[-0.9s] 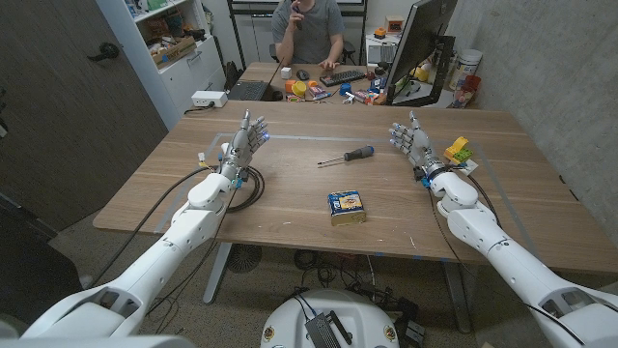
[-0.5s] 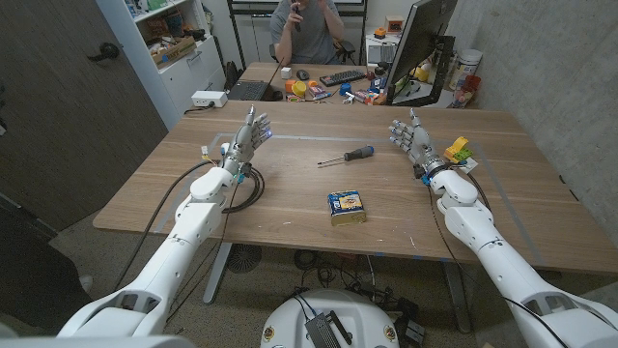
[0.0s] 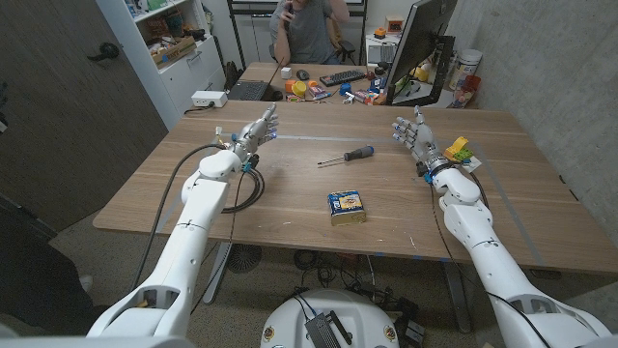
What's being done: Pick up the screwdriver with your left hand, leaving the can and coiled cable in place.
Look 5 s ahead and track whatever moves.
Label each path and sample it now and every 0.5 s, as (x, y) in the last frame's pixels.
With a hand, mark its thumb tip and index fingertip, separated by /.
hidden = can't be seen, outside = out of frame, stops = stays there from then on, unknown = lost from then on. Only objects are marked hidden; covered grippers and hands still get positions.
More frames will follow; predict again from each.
left robot hand: (274, 104)/(276, 116) (294, 104)/(288, 115) (312, 106)/(297, 116) (325, 109)/(306, 116) (339, 113)/(319, 116) (352, 121)/(330, 117) (362, 132)/(342, 122) (367, 145)/(350, 128) (366, 151)/(352, 133) (364, 156)/(352, 136) (362, 160)/(352, 140)
right robot hand: (417, 106)/(397, 119) (421, 99)/(401, 110) (424, 91)/(404, 102) (427, 87)/(408, 97) (430, 85)/(411, 94) (433, 83)/(415, 93) (434, 82)/(419, 92) (437, 82)/(424, 91) (441, 81)/(429, 90) (444, 80)/(433, 89) (448, 79)/(437, 89)

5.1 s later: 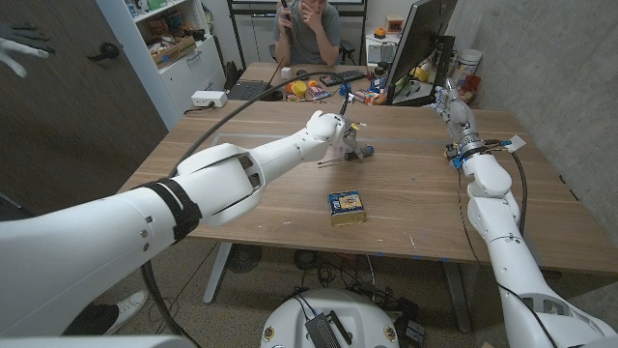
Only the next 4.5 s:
black and blue screwdriver: (350, 156) (350, 156) (350, 156) (350, 156) (350, 156) (346, 152) (346, 139) (353, 101) (362, 57) (370, 21)
left robot hand: (362, 161)/(352, 141) (367, 160)/(356, 142) (368, 160)/(358, 145) (362, 161)/(358, 147) (356, 161)/(357, 148) (352, 158)/(355, 145) (353, 144)/(354, 132) (359, 108)/(359, 93) (367, 66)/(366, 48) (373, 32)/(371, 13)
right robot hand: (449, 79)/(437, 89) (455, 79)/(441, 88) (460, 78)/(445, 87) (464, 77)/(447, 87) (469, 76)/(450, 86) (472, 75)/(452, 85) (471, 72)/(450, 83) (465, 72)/(446, 83) (458, 75)/(441, 85) (453, 76)/(436, 86)

